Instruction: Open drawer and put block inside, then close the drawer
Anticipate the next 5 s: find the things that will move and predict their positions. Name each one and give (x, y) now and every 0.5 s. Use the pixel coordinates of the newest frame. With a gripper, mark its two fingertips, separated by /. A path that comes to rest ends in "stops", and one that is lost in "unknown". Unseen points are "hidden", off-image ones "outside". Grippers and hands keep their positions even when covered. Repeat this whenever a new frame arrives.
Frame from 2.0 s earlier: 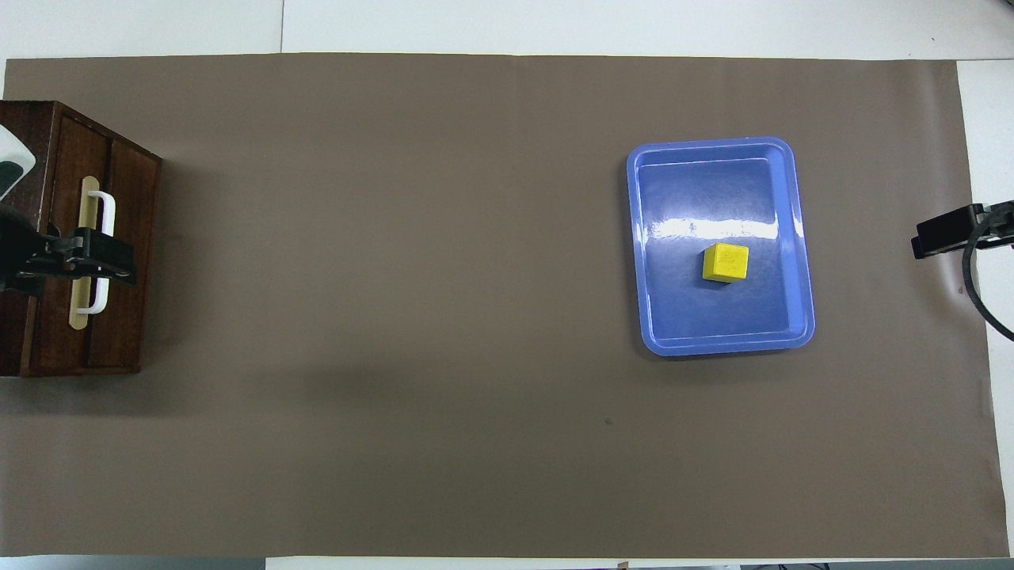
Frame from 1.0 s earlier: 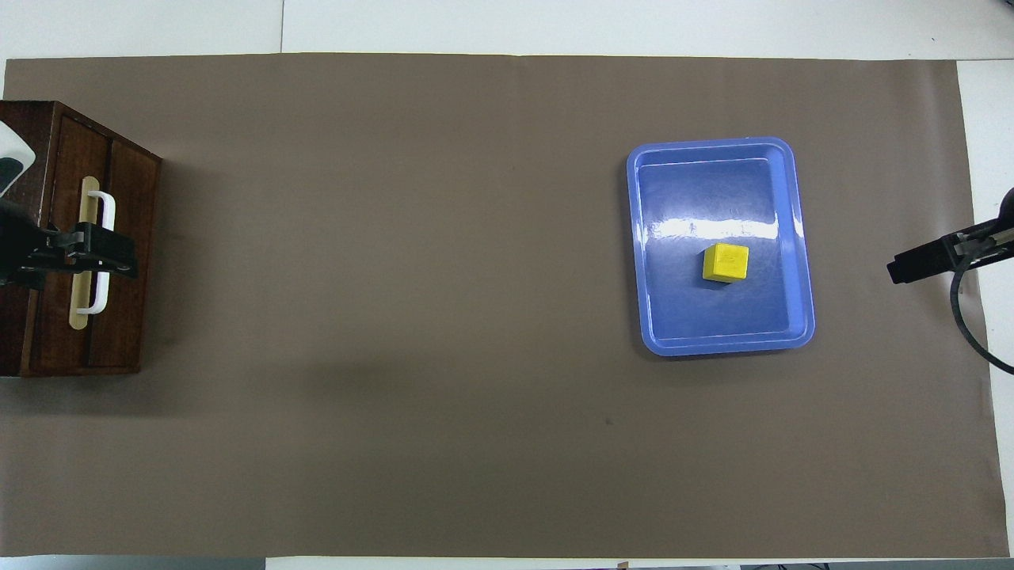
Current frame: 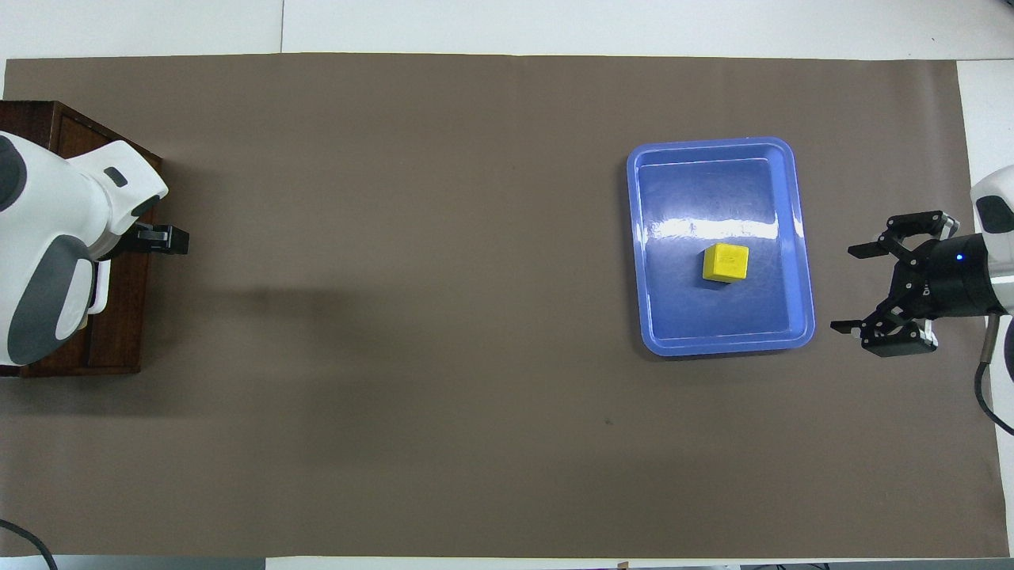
yellow block: (726, 263) (726, 263) (726, 263) (726, 263) (726, 263) (726, 263) (726, 263) (726, 263) (725, 262) (714, 253) (675, 233)
wooden drawer with white handle: (73, 249) (73, 249) (73, 249) (73, 249) (87, 247) (107, 247) (117, 247) stops
robot's left gripper: (171, 240)/(96, 231) (183, 241)/(112, 229) (179, 236)/(108, 223) (160, 229)/(86, 215) (202, 227)/(133, 217) (263, 230)/(197, 222) (275, 230)/(209, 224) (250, 212)/(177, 217) (212, 205)/(145, 245) (219, 203)/(176, 265) (234, 199)/(213, 269)
robot's right gripper: (844, 257)/(835, 326) (803, 248)/(802, 312) (759, 246)/(762, 306) (752, 238)/(754, 296) (744, 229)/(746, 287) (740, 229)/(743, 286) (731, 227)/(733, 283) (731, 231)/(733, 287) (727, 238)/(728, 286) (717, 242)/(718, 274) (676, 208)/(677, 244)

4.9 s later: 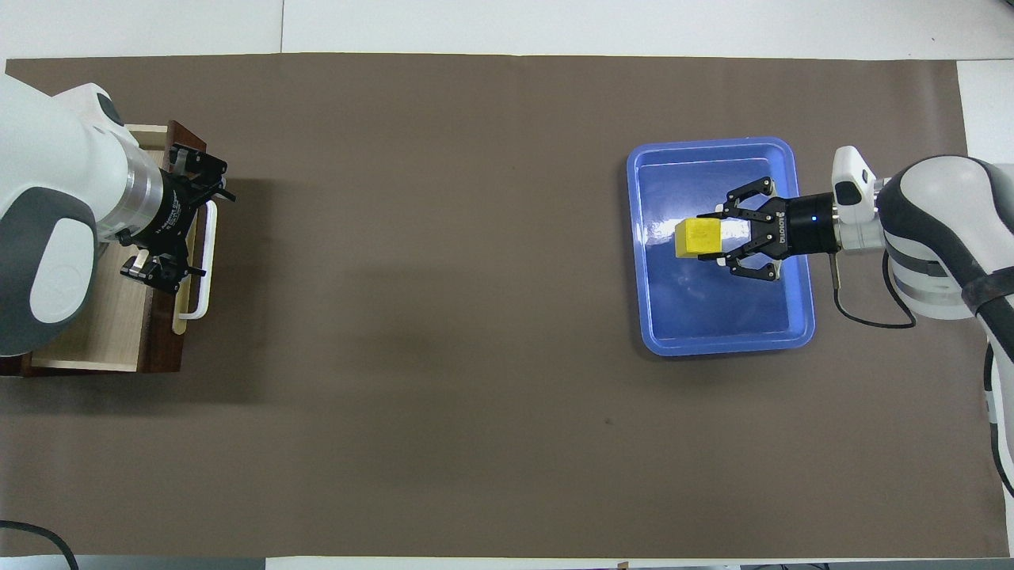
yellow block: (699, 238) (612, 222) (471, 234) (437, 241) (431, 245) (431, 245) (429, 248) (431, 252) (338, 237) (142, 225) (82, 228)
robot's left gripper: (223, 198)/(197, 267) (268, 206)/(258, 277) (338, 228)/(333, 298) (376, 224)/(377, 292) (401, 223)/(402, 293) (411, 224)/(411, 292) (413, 230)/(413, 271) (416, 232)/(416, 273) (317, 213)/(317, 256) (123, 202)/(117, 245) (78, 221)/(75, 261)
robot's right gripper: (696, 220)/(698, 255) (585, 200)/(584, 239) (474, 213)/(472, 255) (439, 221)/(437, 263) (433, 226)/(431, 267) (433, 225)/(431, 267) (431, 230)/(429, 271) (437, 216)/(431, 279) (485, 198)/(476, 267) (636, 165)/(624, 229) (763, 163)/(738, 224)

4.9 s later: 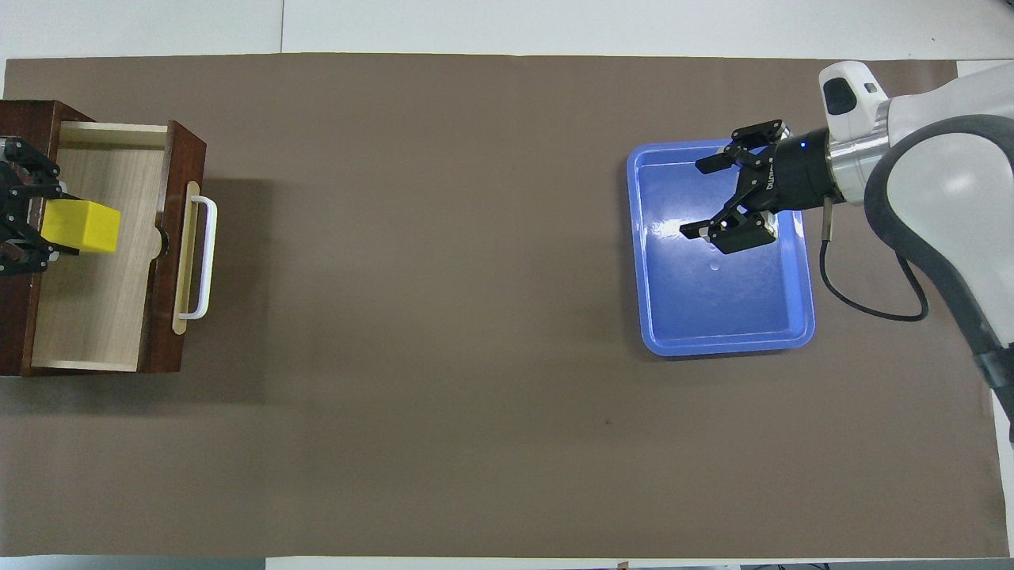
yellow block: (81, 226) (89, 239) (98, 252) (105, 263) hidden hidden hidden hidden hidden hidden hidden
wooden drawer with white handle: (117, 247) (117, 247) (117, 247) (117, 247) (103, 247) (82, 248) (73, 249) stops
robot's left gripper: (74, 215)/(71, 256) (106, 245)/(104, 283) (101, 226)/(94, 286) (217, 212)/(212, 280) (171, 217)/(168, 282) (76, 221)/(64, 287) (78, 212)/(39, 277) (122, 252)/(43, 287) (128, 277)/(45, 292) (126, 263)/(41, 277) (118, 255)/(32, 270)
robot's right gripper: (743, 162)/(722, 223) (910, 213)/(845, 247) outside/(929, 291) outside/(947, 287) outside/(945, 282) outside/(940, 280) stops

